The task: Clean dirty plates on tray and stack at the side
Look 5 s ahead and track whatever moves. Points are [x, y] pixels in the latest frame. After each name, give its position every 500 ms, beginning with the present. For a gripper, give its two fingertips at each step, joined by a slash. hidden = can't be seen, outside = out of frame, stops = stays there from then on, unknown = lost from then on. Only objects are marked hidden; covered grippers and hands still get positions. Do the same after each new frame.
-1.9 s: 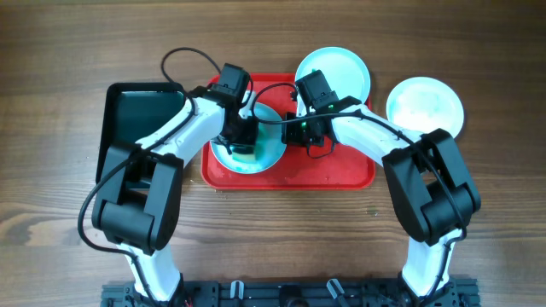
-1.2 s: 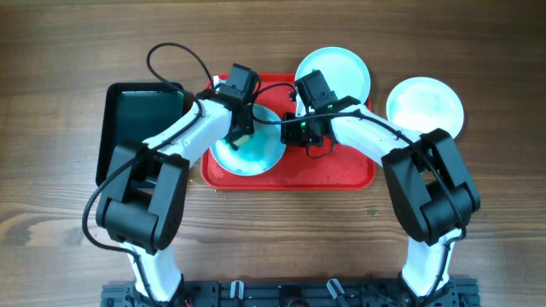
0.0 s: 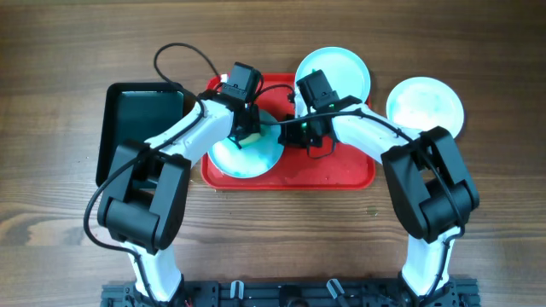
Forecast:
light blue plate: [245, 142] [246, 142] [247, 141] [243, 151] [245, 146] [246, 142] [298, 135] [322, 113] [325, 107] [310, 118] [406, 99]
green and yellow sponge: [249, 136] [253, 137] [257, 137] [225, 159] [263, 156] [232, 127] [223, 129] stops
robot's left gripper: [241, 127]/[241, 127] [263, 153]/[263, 153] [251, 128]/[251, 128] [221, 152]/[221, 152] [269, 147]/[269, 147] [231, 116]/[231, 116] [218, 118]/[218, 118] stops
robot's right gripper: [280, 141]/[280, 141] [278, 144]/[279, 144] [280, 141]/[281, 141] [277, 144]/[277, 144] [279, 143]/[279, 143] [282, 145]/[282, 145] [336, 132]/[337, 132] [354, 109]/[354, 109] [354, 103]/[354, 103] [335, 127]/[335, 127] [457, 113]/[458, 113]

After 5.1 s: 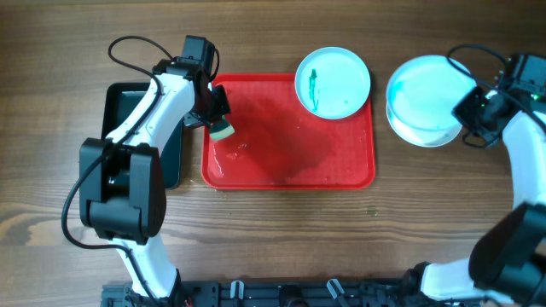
light blue plate: [431, 94] [422, 108] stops
light blue plate: [333, 83] [333, 83] [333, 83] [328, 90] [313, 116] [305, 135] [305, 135] [306, 133] [293, 130] [272, 127] [271, 127]
green and yellow sponge: [221, 130] [221, 130] [221, 131] [221, 132] [221, 132] [221, 132] [221, 132] [221, 131] [225, 127] [235, 125] [248, 133]
robot's left gripper: [217, 119]/[217, 119] [217, 119]/[217, 119] [217, 119]/[217, 119] [217, 120]/[217, 120] [217, 121]/[217, 121] [217, 121]/[217, 121] [217, 121]/[217, 121] [217, 121]/[217, 121] [218, 116]/[218, 116] [244, 109]/[244, 109] [253, 118]/[253, 118]
robot's right gripper: [466, 118]/[466, 118] [439, 117]/[448, 127] [362, 92]/[370, 97] [354, 110]/[360, 114] [343, 141]/[343, 142] [327, 123]/[345, 123] [330, 117]/[341, 114] [337, 119]/[338, 119] [326, 129]/[326, 130] [306, 134]/[306, 134] [306, 134]/[306, 134]

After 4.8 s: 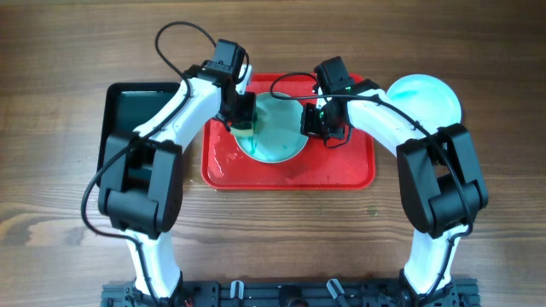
light blue plate: [271, 127] [270, 127] [269, 127] [269, 123] [270, 130] [267, 125] [268, 125] [268, 125] [267, 126] [281, 127] [328, 109]
green and yellow sponge: [242, 129] [257, 140] [261, 142] [251, 125] [278, 154] [250, 134] [251, 135] [286, 129] [270, 121] [226, 120] [223, 121]
robot's left gripper: [245, 116]/[245, 116] [267, 123]/[267, 123] [267, 132]/[267, 132] [251, 111]/[251, 111] [285, 143]/[285, 143] [237, 120]/[237, 120] [251, 124]/[251, 124] [300, 118]/[300, 118] [257, 102]/[257, 102] [215, 108]/[215, 108] [219, 108]/[219, 108]
robot's right gripper: [306, 134]/[306, 134] [306, 134]/[306, 134] [304, 134]/[304, 134] [303, 134]/[303, 134] [304, 134]/[304, 134] [302, 134]/[302, 134] [301, 133]/[302, 133] [298, 134]/[298, 134] [294, 135]/[294, 135] [317, 140]/[318, 140] [371, 109]/[371, 109]

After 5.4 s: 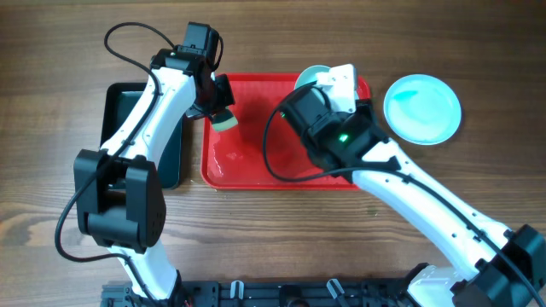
light blue plate: [328, 100] [340, 92] [331, 90] [308, 118] [293, 132] [290, 126] [289, 121] [290, 120] [291, 120] [303, 117] [317, 113]
green and yellow sponge: [224, 121] [225, 121] [225, 121] [225, 121] [228, 121] [242, 120] [255, 121] [266, 126] [276, 132] [255, 125] [225, 114]
robot's left gripper: [220, 108]/[220, 108] [221, 109]/[221, 108] [221, 109]/[221, 109] [221, 109]/[221, 108] [221, 108]/[221, 108] [224, 106]/[224, 106] [256, 106]/[256, 106] [272, 126]/[272, 126] [282, 122]/[282, 122] [243, 97]/[243, 97] [209, 97]/[209, 97]
robot's right gripper: [358, 103]/[359, 103] [366, 93]/[366, 93] [357, 93]/[357, 93] [345, 125]/[346, 125] [319, 123]/[333, 127] [323, 127]/[323, 127] [323, 127]/[323, 127] [323, 128]/[324, 128] [325, 127]/[326, 127] [322, 127]/[322, 127] [347, 119]/[348, 119]

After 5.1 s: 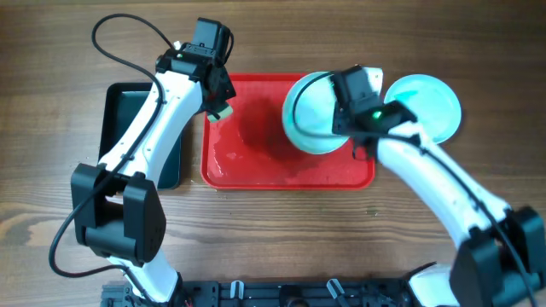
light blue plate: [320, 113] [337, 101] [349, 105] [386, 103] [419, 109] stops
green and yellow sponge: [219, 112] [221, 112] [221, 112] [220, 114] [216, 121] [158, 133] [159, 139] [159, 133] stops
robot's left gripper: [211, 98]/[211, 98] [213, 98]/[213, 98] [213, 98]/[213, 98] [213, 99]/[213, 99] [211, 104]/[211, 104] [150, 121]/[152, 120] [136, 133]/[166, 133] [117, 85]/[166, 80] stops
robot's right gripper: [357, 113]/[357, 113] [364, 98]/[364, 98] [340, 117]/[341, 116] [449, 111]/[449, 111] [432, 117]/[457, 137] [367, 96]/[400, 106] [362, 103]/[396, 111] [389, 116]/[436, 118] [404, 120]/[455, 121] [384, 155]/[427, 150] [383, 157]/[424, 154]

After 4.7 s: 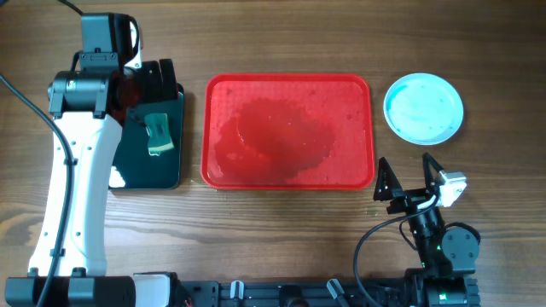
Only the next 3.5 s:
robot's left gripper: [117, 85]/[166, 80] [117, 85]/[166, 80] [122, 84]/[173, 80] [137, 129]/[186, 129] [147, 164]/[190, 161] stops

